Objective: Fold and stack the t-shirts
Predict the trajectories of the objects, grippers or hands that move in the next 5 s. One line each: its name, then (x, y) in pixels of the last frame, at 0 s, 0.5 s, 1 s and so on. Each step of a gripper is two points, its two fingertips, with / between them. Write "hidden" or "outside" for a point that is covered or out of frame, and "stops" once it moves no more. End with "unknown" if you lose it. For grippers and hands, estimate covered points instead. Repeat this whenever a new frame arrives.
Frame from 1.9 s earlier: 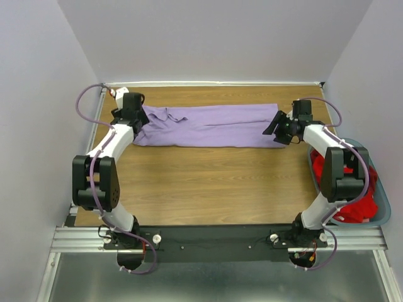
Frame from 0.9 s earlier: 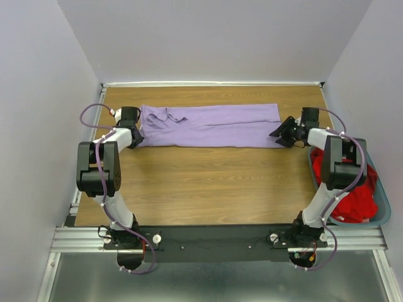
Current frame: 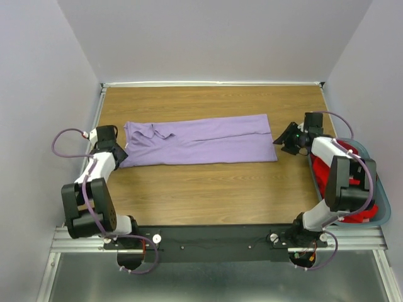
robot's left gripper: (111, 165)/(120, 158) (130, 135)/(139, 128) (145, 137)/(152, 132) (145, 138)/(152, 133) (148, 135)/(148, 135) (147, 132)/(147, 132) (144, 130)/(144, 130) (138, 124)/(138, 124) (137, 117)/(137, 117) (142, 117)/(142, 117) (143, 118)/(143, 118)
robot's right gripper: (274, 142)/(281, 148) (212, 124)/(218, 121) (183, 132)/(187, 128) (172, 133)/(176, 128) (166, 137)/(170, 132) (162, 140)/(165, 136) (165, 139)/(165, 138) (166, 138)/(166, 138) (168, 132)/(168, 132) (174, 132)/(174, 132) (175, 129)/(175, 129)

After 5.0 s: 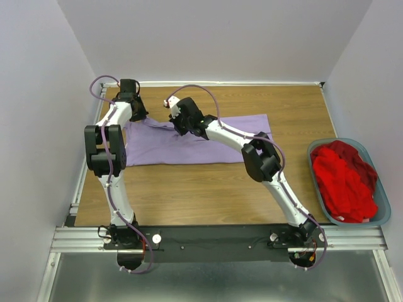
purple t-shirt: (199, 141) (199, 141) (200, 142) (200, 142) (200, 142) (200, 142) (200, 142) (207, 146) (225, 159) (229, 162) (228, 162)
robot's left gripper: (143, 118)/(143, 118) (140, 120)/(140, 120) (138, 128)/(138, 128) (135, 132)/(135, 132) (133, 139)/(133, 139) (124, 141)/(136, 136) (135, 153)/(143, 149) (138, 146)/(145, 143) (163, 116)/(172, 115) (161, 98)/(177, 96) (141, 130)/(159, 127)
robot's right gripper: (175, 129)/(175, 129) (173, 133)/(173, 133) (172, 137)/(172, 137) (172, 145)/(172, 145) (171, 146)/(171, 146) (173, 151)/(177, 146) (229, 138)/(236, 136) (240, 155)/(247, 153) (219, 195)/(226, 193) (207, 154)/(213, 153) (198, 120)/(200, 120)

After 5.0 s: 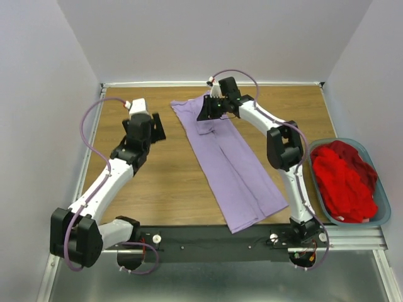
purple t-shirt: (228, 162) (232, 151) (235, 144) stops
robot's left gripper: (141, 131)/(159, 127) (141, 142)/(159, 138) (144, 144)/(162, 140) (165, 153)/(181, 152) (168, 156)/(184, 157) (166, 155)/(182, 156) (165, 155)/(182, 155) (165, 156)/(182, 156) (174, 161)/(190, 162) (190, 182)/(206, 185) (194, 185)/(210, 188)
robot's right gripper: (198, 120)/(200, 120) (202, 112)/(205, 113) (220, 94)/(226, 97) (237, 111)/(245, 112) (238, 191)/(243, 191) (241, 194)/(244, 194) (242, 193)/(242, 193) (239, 197)/(239, 197) (236, 195)/(245, 195) (257, 195)/(270, 197) (261, 199)/(268, 200)

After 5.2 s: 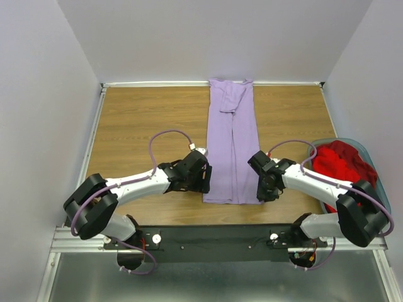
purple t-shirt: (234, 144) (234, 144) (234, 144) (228, 146) (222, 148) (221, 137) stops
robot's left gripper: (194, 186)/(209, 189) (198, 190)/(209, 192) (204, 193)/(209, 195) (200, 205)/(200, 205) (194, 189)/(194, 189) (197, 140)/(197, 140) (194, 129)/(194, 129) (191, 133)/(196, 133) (195, 133)/(200, 133) (205, 159)/(208, 159) (208, 161)/(210, 161)
robot's right gripper: (261, 199)/(265, 200) (261, 199)/(261, 199) (261, 199)/(261, 199) (255, 209)/(255, 209) (250, 189)/(250, 189) (252, 146)/(252, 146) (251, 136)/(251, 136) (248, 139)/(249, 139) (237, 131)/(238, 131) (222, 146)/(222, 146) (224, 131)/(224, 130)

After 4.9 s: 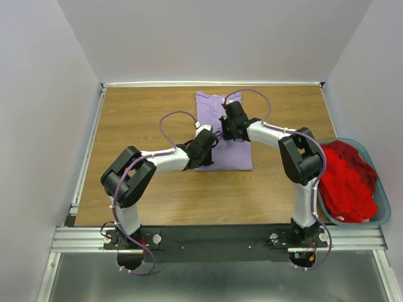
purple t-shirt: (222, 133) (217, 143) (215, 147) (215, 147) (214, 150) stops
robot's left gripper: (208, 160)/(210, 160) (201, 172)/(203, 172) (199, 176)/(201, 176) (200, 176)/(202, 176) (196, 180)/(201, 180) (198, 176)/(199, 176) (188, 185)/(189, 185) (178, 179)/(194, 177) (178, 183)/(194, 183) (179, 186)/(194, 186) (180, 188)/(194, 188)
robot's right gripper: (224, 136)/(224, 136) (222, 119)/(225, 119) (208, 155)/(209, 155) (199, 150)/(199, 150) (210, 118)/(212, 118) (225, 170)/(226, 170) (238, 186)/(238, 186) (242, 173)/(251, 175) (241, 187)/(251, 188) (242, 188)/(247, 188) (242, 188)/(242, 188)

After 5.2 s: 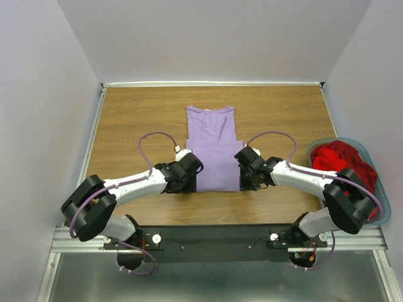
purple t-shirt: (214, 150) (214, 150) (214, 154) (215, 166) (213, 154) (214, 145) (215, 135) (216, 143) (217, 179) (215, 175) (214, 167)
robot's left gripper: (182, 188)/(193, 188) (183, 188)/(191, 188) (190, 192)/(190, 192) (191, 202)/(191, 202) (186, 167)/(186, 167) (184, 142)/(184, 142) (188, 124)/(188, 124) (187, 163)/(187, 163) (194, 220)/(194, 220) (191, 183)/(191, 183) (186, 161)/(186, 161)
robot's right gripper: (242, 189)/(242, 189) (241, 189)/(241, 189) (241, 190)/(241, 190) (247, 210)/(247, 210) (243, 165)/(243, 165) (245, 148)/(245, 148) (246, 132)/(246, 132) (247, 167)/(247, 167) (254, 216)/(254, 216) (248, 176)/(248, 176) (247, 152)/(247, 152)

